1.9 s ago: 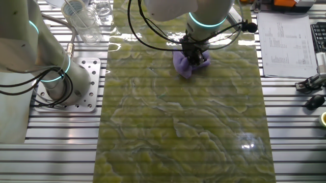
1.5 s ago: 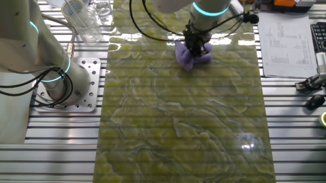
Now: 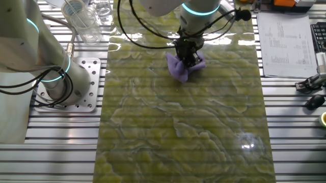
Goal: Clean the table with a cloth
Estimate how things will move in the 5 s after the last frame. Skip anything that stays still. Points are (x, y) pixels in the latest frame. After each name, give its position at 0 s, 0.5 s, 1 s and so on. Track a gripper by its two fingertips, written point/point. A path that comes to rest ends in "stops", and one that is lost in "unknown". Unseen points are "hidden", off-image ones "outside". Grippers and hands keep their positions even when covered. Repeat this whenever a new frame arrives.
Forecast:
purple cloth: (184, 65) (181, 67) (178, 69) (178, 68) (177, 68) (174, 76) (175, 78) (178, 74) (181, 67) (182, 61) (182, 60)
gripper: (183, 66)/(184, 67) (179, 68)/(181, 70) (176, 69)/(178, 71) (176, 69)/(177, 70) (175, 69)/(176, 71) (172, 75)/(173, 77) (174, 82)/(175, 83) (176, 77)/(177, 79) (178, 69)/(179, 71) (180, 62)/(181, 64) (180, 62)/(181, 64)

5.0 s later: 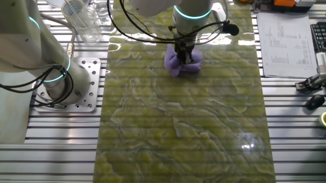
purple cloth: (182, 60) (180, 68) (176, 77) (169, 84) (162, 91) (159, 92) (157, 94) (159, 93) (161, 91) (164, 92) (167, 92)
gripper: (180, 62)/(181, 64) (178, 69)/(179, 70) (173, 79)/(174, 80) (165, 88)/(166, 89) (161, 90)/(163, 92) (158, 90)/(160, 91) (156, 94)/(158, 95) (158, 94)/(159, 95) (160, 92)/(162, 93) (166, 93)/(167, 94) (167, 91)/(168, 93)

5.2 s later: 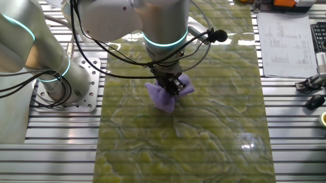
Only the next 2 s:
purple cloth: (169, 92) (166, 102) stops
gripper: (167, 91)/(170, 94) (165, 89)/(174, 95) (160, 85)/(177, 98) (164, 86)/(175, 98) (172, 90)/(173, 92)

